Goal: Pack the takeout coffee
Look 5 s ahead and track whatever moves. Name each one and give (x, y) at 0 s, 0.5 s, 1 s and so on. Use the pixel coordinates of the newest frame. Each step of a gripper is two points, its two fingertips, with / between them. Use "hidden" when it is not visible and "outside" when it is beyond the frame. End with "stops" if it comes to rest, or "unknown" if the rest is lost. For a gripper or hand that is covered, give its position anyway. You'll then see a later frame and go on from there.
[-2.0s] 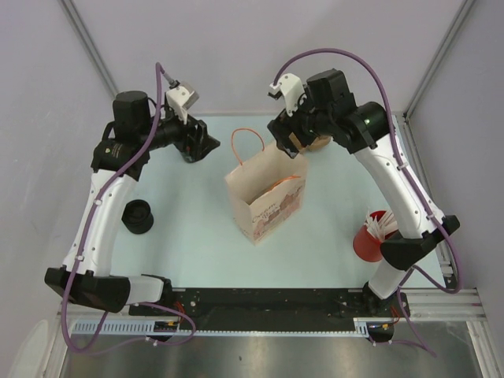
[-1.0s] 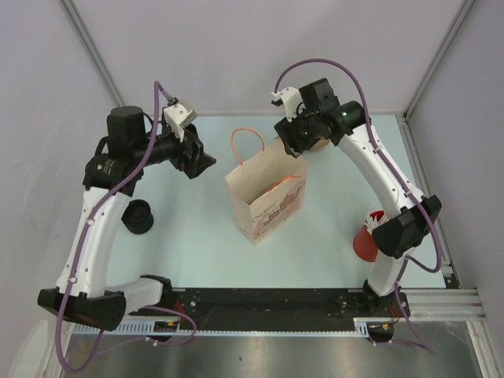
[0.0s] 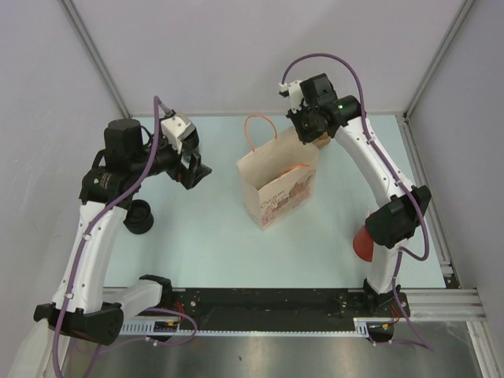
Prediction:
paper bag with orange handles: (278, 176) (296, 162) (308, 157) stops
robot's left gripper: (190, 147)/(211, 169) (191, 148)/(211, 169) (192, 149)/(212, 169) (190, 144)/(211, 163) (183, 127)/(202, 144) (190, 130)/(199, 139) (189, 131)/(196, 137) (191, 135)/(195, 138) (193, 137)/(195, 139) stops
robot's right gripper: (301, 138)/(301, 138) (332, 126)/(332, 126) (342, 131)/(342, 131) (329, 133)/(357, 122) (330, 158)/(353, 134) (319, 172)/(336, 148) (316, 178)/(330, 152) stops

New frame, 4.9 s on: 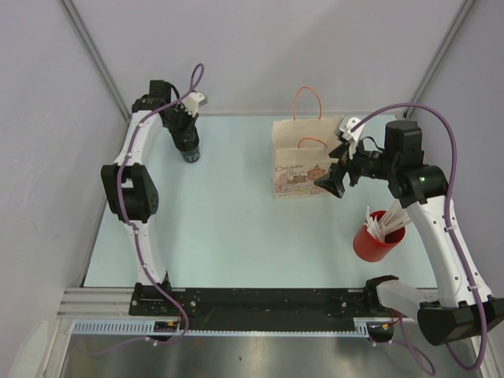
dark translucent coffee cup: (188, 139) (187, 139) (187, 139) (187, 139) (187, 139) (187, 139) (186, 136) (184, 129) (186, 121) (192, 114) (217, 147)
robot's left gripper: (194, 138)/(194, 138) (193, 136)/(193, 136) (192, 135)/(192, 135) (192, 135)/(193, 135) (192, 135)/(194, 137) (193, 136)/(193, 136) (192, 131)/(192, 131) (189, 127)/(189, 127) (189, 117)/(189, 117) (193, 110)/(193, 110) (220, 139)/(220, 139)

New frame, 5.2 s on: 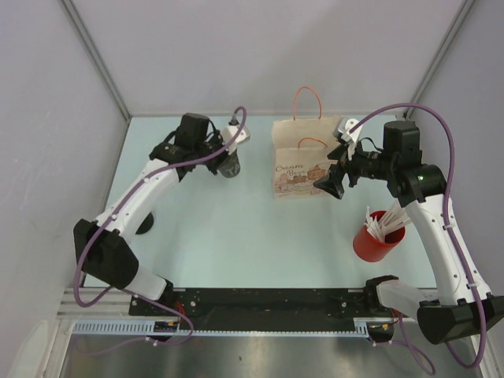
dark translucent coffee cup: (228, 162) (248, 194) (253, 203) (258, 212) (261, 218) stops
robot's left gripper: (230, 161)/(230, 161) (250, 196)/(250, 196) (264, 219)/(264, 219) (264, 227)/(264, 227) (261, 220)/(261, 235) (224, 175)/(235, 203) (155, 182)/(179, 199) (133, 211)/(158, 220) (134, 209)/(155, 217) (137, 208)/(153, 214) (139, 209)/(151, 213)
robot's right gripper: (314, 182)/(327, 157) (322, 177)/(338, 152) (334, 171)/(353, 148) (335, 170)/(354, 148) (335, 170)/(354, 148) (335, 171)/(353, 148) (333, 171)/(351, 148) (326, 174)/(342, 151) (323, 175)/(339, 152) (322, 175)/(338, 152) (319, 177)/(334, 153)

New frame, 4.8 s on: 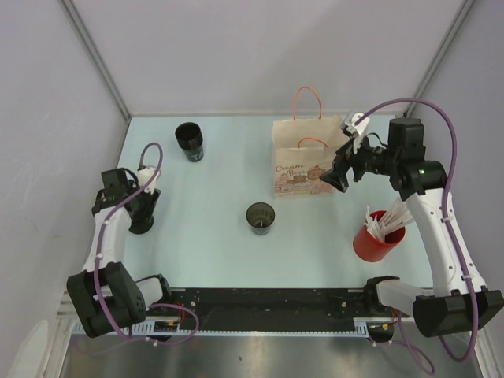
black cup lid: (136, 212) (136, 212) (136, 212) (136, 210) (134, 205) (160, 188) (195, 180) (223, 189) (232, 192) stops
robot's left gripper: (138, 208)/(151, 213) (141, 210)/(151, 214) (145, 213)/(148, 214) (145, 212)/(146, 212) (142, 203)/(142, 203) (154, 184)/(154, 185) (202, 191)/(203, 192) (226, 204)/(226, 204) (231, 210)/(231, 210) (230, 212)/(230, 212) (231, 205)/(230, 216)
robot's right gripper: (320, 176)/(335, 153) (319, 177)/(334, 153) (319, 177)/(334, 153) (319, 177)/(334, 153) (319, 177)/(334, 153) (316, 179)/(330, 155) (278, 202)/(282, 169) (256, 213)/(252, 178) (243, 222)/(235, 189) (239, 215)/(233, 191) (236, 211)/(235, 206)

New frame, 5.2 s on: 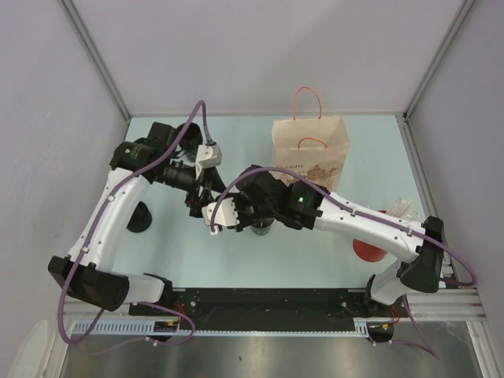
black cup lid: (234, 196) (250, 187) (249, 192) (247, 195) (248, 192) (250, 189) (248, 183) (251, 184) stops
robot's left gripper: (228, 193)/(226, 215) (222, 183)/(221, 209) (238, 172)/(235, 200) (251, 175)/(247, 202) (251, 188)/(250, 197) (252, 191)/(252, 196) (251, 183)/(251, 185) (254, 184)/(254, 186) stops
robot's right gripper: (237, 211)/(235, 205) (255, 197)/(254, 192) (255, 203)/(254, 198) (253, 205)/(252, 200) (252, 201)/(251, 197) (262, 188)/(265, 163) (266, 218)/(264, 190) (257, 216)/(256, 195) (253, 212)/(252, 199) (254, 207)/(254, 198) (253, 199)/(253, 198)

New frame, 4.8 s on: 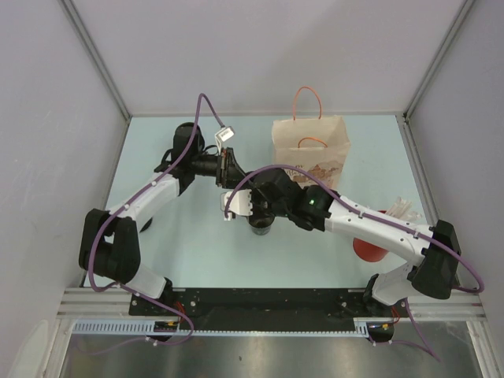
black cup lid: (252, 185) hidden hidden (258, 201) (258, 210) (259, 214) stops
robot's left gripper: (255, 186)/(255, 187) (255, 184)/(254, 190) (233, 156)/(240, 165) (205, 137)/(223, 156) (187, 145)/(209, 161) (182, 147)/(204, 161) (184, 149)/(206, 163) stops
robot's right gripper: (254, 200)/(254, 198) (256, 203)/(255, 202) (262, 212)/(262, 212) (260, 207)/(260, 207) (256, 215)/(256, 215) (259, 220)/(259, 220) stops

